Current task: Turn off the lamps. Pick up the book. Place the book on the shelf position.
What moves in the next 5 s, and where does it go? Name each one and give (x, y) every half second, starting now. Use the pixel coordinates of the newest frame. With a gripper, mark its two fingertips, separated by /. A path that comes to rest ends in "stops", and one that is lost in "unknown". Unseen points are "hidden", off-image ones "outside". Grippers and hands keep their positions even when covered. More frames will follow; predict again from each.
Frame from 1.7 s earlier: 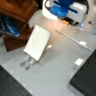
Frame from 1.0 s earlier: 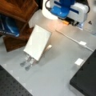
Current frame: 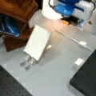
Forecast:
gripper: (64, 16)/(77, 22) (67, 16)/(80, 22) (69, 15)/(83, 21) (73, 16)/(87, 21) (77, 15)/(91, 20) (78, 17)/(91, 22) (78, 18)/(91, 22) (79, 18)/(92, 23) (79, 21)/(92, 26) (80, 23)/(92, 28) (80, 24)/(92, 29)

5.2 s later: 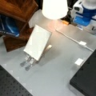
gripper: (80, 24)/(92, 29) (82, 25)/(92, 29) (85, 27)/(89, 28) (87, 28)/(87, 29) (86, 30)/(86, 30) (86, 33)/(86, 33) (87, 35)/(87, 35) (86, 38)/(86, 38) (85, 40)/(86, 40) (85, 41)/(85, 41) (85, 43)/(85, 43)

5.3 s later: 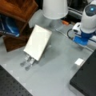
gripper: (85, 44)/(85, 44) (85, 44)/(85, 44) (85, 45)/(85, 45) (86, 45)/(86, 45) (87, 39)/(87, 39) (87, 34)/(87, 34) (87, 31)/(87, 31) (87, 31)/(87, 31) (83, 27)/(92, 32) (82, 23)/(94, 28) (81, 20)/(94, 25)

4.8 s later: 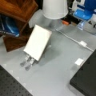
gripper: (81, 21)/(94, 27) (78, 18)/(92, 24) (71, 19)/(85, 24) (63, 19)/(77, 25) (51, 21)/(65, 29) (45, 23)/(58, 31) (42, 26)/(54, 35) (42, 30)/(53, 40) (44, 33)/(53, 43) (45, 33)/(54, 41) (44, 32)/(53, 40)

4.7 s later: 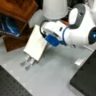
white book: (37, 42) (37, 42) (37, 42) (37, 42) (37, 42) (36, 41) (35, 41) (35, 37) (36, 32) (34, 24) (33, 15)
gripper: (45, 33)/(54, 41) (43, 32)/(52, 39) (43, 32)/(51, 39) (43, 34)/(51, 41) (42, 34)/(51, 40) (42, 35)/(47, 38) (44, 36)/(45, 37) (44, 35)/(45, 35) (44, 26)/(45, 26) (43, 19)/(43, 20) (44, 7)/(45, 7)

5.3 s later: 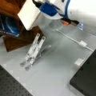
white book: (32, 10) (31, 4) (27, 0) (21, 0) (17, 0) (20, 0) (25, 0) (26, 0) (28, 1) (30, 4) (30, 5)

